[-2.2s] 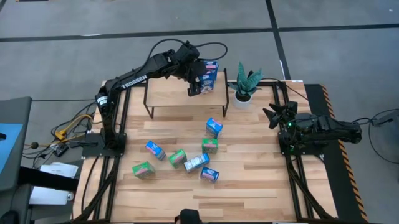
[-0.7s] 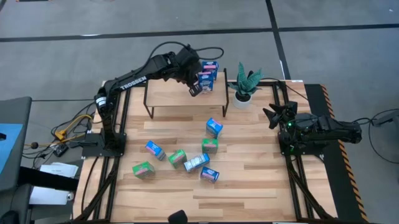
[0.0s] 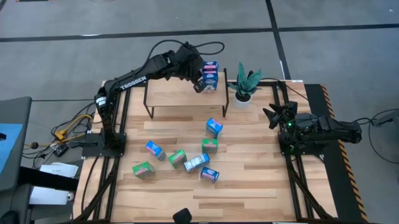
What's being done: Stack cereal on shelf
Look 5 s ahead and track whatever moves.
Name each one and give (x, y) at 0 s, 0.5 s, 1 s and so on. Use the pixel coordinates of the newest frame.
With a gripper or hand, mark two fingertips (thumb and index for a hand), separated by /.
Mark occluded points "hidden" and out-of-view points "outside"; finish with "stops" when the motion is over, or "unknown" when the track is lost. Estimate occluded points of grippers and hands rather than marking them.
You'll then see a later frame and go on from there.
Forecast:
robot's left gripper: (203, 74)/(203, 74) (191, 85)/(191, 86) (201, 131)/(198, 143) (208, 161)/(203, 173) (208, 160)/(207, 175) (213, 166)/(208, 180) (212, 163)/(211, 177) (212, 146)/(216, 160) (214, 147)/(217, 161) (196, 146)/(199, 161) (194, 156)/(196, 171)

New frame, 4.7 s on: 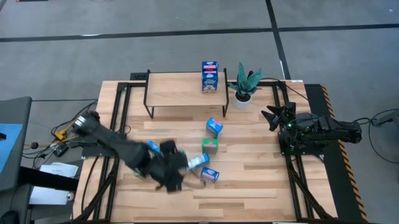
dark blue cereal box: (209, 175) (209, 175) (209, 175) (209, 175) (209, 175) (212, 175) (214, 153) (213, 117) (212, 98) (211, 96) (211, 95)
robot's left gripper: (185, 157)/(187, 173) (206, 162)/(205, 177) (212, 167)/(209, 181) (210, 167)/(207, 181) (209, 168)/(207, 178) (210, 168)/(209, 176) (210, 154)/(210, 161) (211, 107)/(213, 114) (208, 88)/(210, 95) stops

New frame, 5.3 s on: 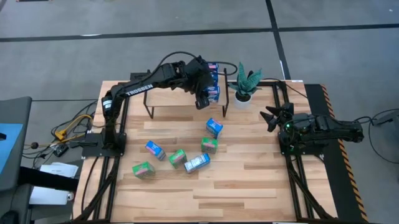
robot's left gripper: (207, 87)/(209, 93) (207, 86)/(209, 93) (206, 84)/(208, 92) (206, 82)/(208, 91) (200, 81)/(204, 90) (199, 94)/(199, 95) (201, 90)/(201, 90) (201, 89)/(201, 89) (204, 87)/(204, 87) (202, 95)/(202, 95) (213, 118)/(212, 125)

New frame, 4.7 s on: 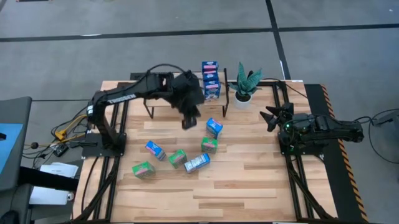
light blue cereal box: (214, 128) (214, 128) (214, 128) (214, 128) (214, 128) (214, 128) (214, 127) (201, 110) (185, 89) (185, 75) (188, 71)
robot's left gripper: (201, 115)/(201, 116) (218, 116)/(215, 127) (217, 112)/(213, 124) (216, 117)/(211, 128) (214, 120)/(209, 131) (212, 120)/(210, 128) (212, 120)/(211, 127) (195, 117)/(195, 124) (178, 84)/(180, 92) (178, 62)/(179, 69) (186, 65)/(186, 72)

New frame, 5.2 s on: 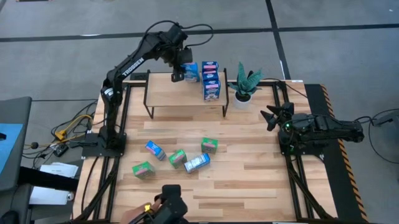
human hand: (152, 217)/(160, 199) (152, 216)/(160, 197) (153, 215)/(160, 195) (153, 216)/(158, 195) (154, 219)/(159, 199) (147, 223)/(152, 208) outside outside outside outside outside
robot's left gripper: (186, 65)/(186, 72) (186, 64)/(187, 72) (185, 59)/(186, 70) (185, 59)/(185, 69) (186, 59)/(186, 70) (181, 55)/(183, 69) (186, 105)/(187, 118) (199, 134)/(200, 148) (200, 143)/(203, 156) (207, 149)/(210, 162) (207, 151)/(210, 164)

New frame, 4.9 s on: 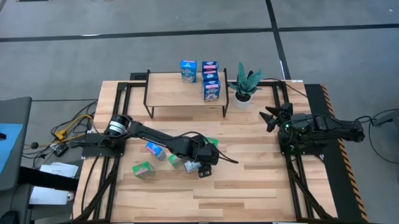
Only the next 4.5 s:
light blue cereal box: (197, 162) (197, 162) (197, 162) (197, 163) (202, 154) (205, 125) (194, 89) (187, 81) (184, 77) (183, 79)
robot's left gripper: (207, 151)/(210, 164) (208, 151)/(210, 160) (208, 153)/(210, 160) (207, 154)/(209, 160) (216, 153)/(218, 159) (208, 109)/(212, 116) (187, 69)/(192, 76) (179, 67)/(182, 73) (184, 66)/(185, 72) (175, 67)/(176, 73)

